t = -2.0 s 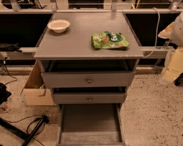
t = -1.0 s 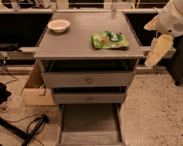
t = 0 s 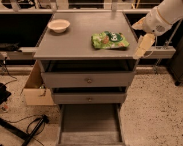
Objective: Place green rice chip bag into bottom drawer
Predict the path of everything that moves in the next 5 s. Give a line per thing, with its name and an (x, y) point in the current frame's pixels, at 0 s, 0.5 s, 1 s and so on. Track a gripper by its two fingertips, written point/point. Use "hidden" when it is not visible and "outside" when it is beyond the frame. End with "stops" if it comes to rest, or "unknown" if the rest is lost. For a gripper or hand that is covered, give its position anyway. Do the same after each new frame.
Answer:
green rice chip bag: (110, 40) (110, 40) (110, 40) (109, 41) (109, 41) (108, 41) (108, 39) (119, 35) (132, 42) (145, 48) (145, 65)
robot gripper: (135, 58)/(132, 27) (124, 51)/(122, 23) (112, 48)/(112, 22) (104, 45)/(105, 24) (101, 42)/(102, 32) (101, 41)/(102, 32) (101, 39)/(102, 30) (111, 34)/(113, 27) (124, 39)/(125, 31) (136, 44)/(138, 35) (138, 61)/(139, 53)

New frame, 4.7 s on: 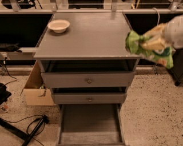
green rice chip bag: (149, 50) (143, 73) (136, 96) (133, 99) (126, 107) (120, 116) (116, 118) (109, 119) (105, 120) (103, 120) (103, 120)
robot gripper: (141, 46)/(142, 36) (136, 69)/(138, 61) (132, 92)/(134, 86) (129, 95)/(131, 89) (122, 103)/(124, 98) (116, 112)/(118, 108) (112, 115)/(113, 110) (106, 116)/(106, 111) (101, 118)/(102, 112) (99, 118)/(100, 113) (99, 118)/(100, 113)

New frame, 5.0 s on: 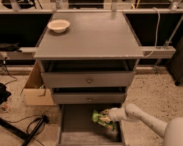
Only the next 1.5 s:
green rice chip bag: (103, 120) (100, 125) (98, 126) (98, 126)
robot gripper: (99, 118)/(100, 113) (99, 125)/(103, 107) (100, 128)/(104, 105) (101, 128)/(104, 104)

